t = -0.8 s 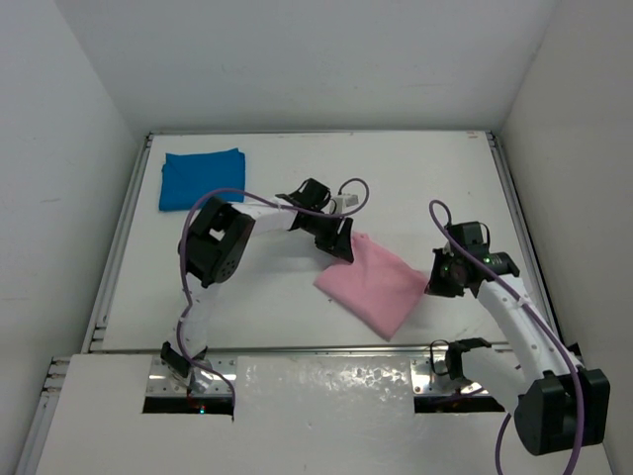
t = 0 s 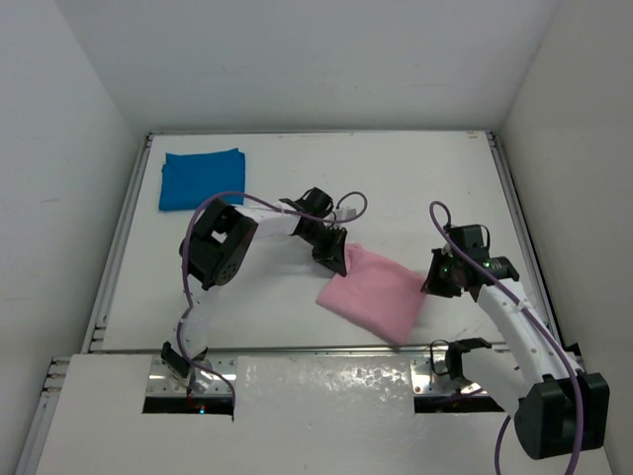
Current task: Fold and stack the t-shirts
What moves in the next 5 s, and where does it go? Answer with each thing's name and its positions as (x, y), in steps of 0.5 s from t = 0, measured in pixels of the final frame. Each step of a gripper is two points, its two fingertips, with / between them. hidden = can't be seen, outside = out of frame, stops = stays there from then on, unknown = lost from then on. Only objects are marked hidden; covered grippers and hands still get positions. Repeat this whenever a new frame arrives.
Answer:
pink folded t-shirt: (374, 293) (361, 262) (354, 232) (335, 213) (298, 180) (266, 172) (231, 164) (214, 168) (200, 176) stops
robot's left gripper: (344, 274)/(346, 275) (336, 240)/(338, 240) (335, 208)/(336, 208) (312, 194)/(314, 194) (273, 164)/(276, 163) (240, 160)/(242, 159) (202, 151)/(204, 150) (173, 164)/(175, 162) (163, 189)/(182, 176) (157, 160)/(182, 149) (191, 184)/(194, 183)
robot's right gripper: (423, 289)/(425, 289) (416, 284)/(419, 285) (416, 285)/(418, 285) (416, 285)/(418, 286) (415, 290)/(417, 291) (413, 286)/(415, 287) (413, 288)/(415, 288) (413, 288)/(415, 288) (413, 284)/(415, 284) (413, 280)/(415, 281) (412, 278)/(414, 279)

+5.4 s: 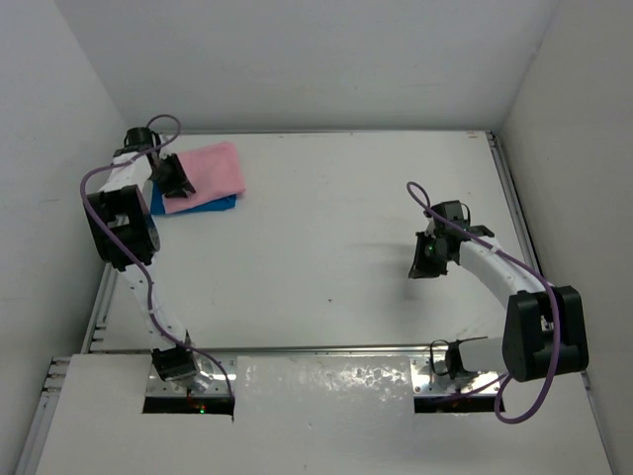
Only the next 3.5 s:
robot's left gripper: (186, 195)/(194, 190) (173, 212)/(187, 201) (166, 210)/(177, 200) (169, 221)/(180, 210) (169, 209)/(178, 200) (171, 204)/(173, 201) (146, 191)/(172, 168) (265, 201)/(296, 194)
robot's right gripper: (411, 274)/(413, 275) (408, 272)/(410, 272) (410, 275)/(413, 276) (412, 276)/(414, 276) (414, 277)/(417, 278) (415, 277)/(417, 278) (396, 258)/(414, 265) (396, 228)/(427, 235)

